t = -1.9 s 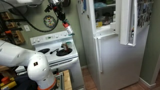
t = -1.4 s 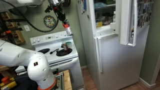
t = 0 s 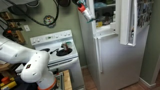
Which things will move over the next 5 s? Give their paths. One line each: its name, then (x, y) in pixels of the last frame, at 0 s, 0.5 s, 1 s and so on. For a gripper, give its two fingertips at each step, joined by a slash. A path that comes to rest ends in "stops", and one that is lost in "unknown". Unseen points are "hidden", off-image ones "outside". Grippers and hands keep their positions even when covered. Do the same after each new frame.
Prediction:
red, white and teal food bag: (86, 12) (86, 12) (94, 2) hidden hidden hidden hidden hidden hidden hidden hidden
gripper: (82, 7)/(82, 7) (82, 7)/(82, 7) outside outside outside outside outside outside outside outside outside

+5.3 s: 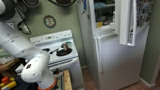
white freezer door with photos: (134, 17) (134, 17) (134, 17) (134, 17) (134, 17) (134, 17) (134, 17) (133, 17) (133, 17) (132, 17) (129, 16)
gripper: outside outside outside outside outside outside outside (128, 0)/(113, 1) (126, 2)/(112, 2) (122, 3)/(108, 3) (111, 4)/(99, 2)

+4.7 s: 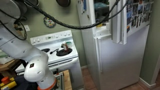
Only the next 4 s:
white freezer door with photos: (131, 17) (128, 16) (127, 15) (126, 15) (125, 15) (124, 14) stops
gripper: (117, 5)/(104, 3) outside outside outside outside outside outside outside outside

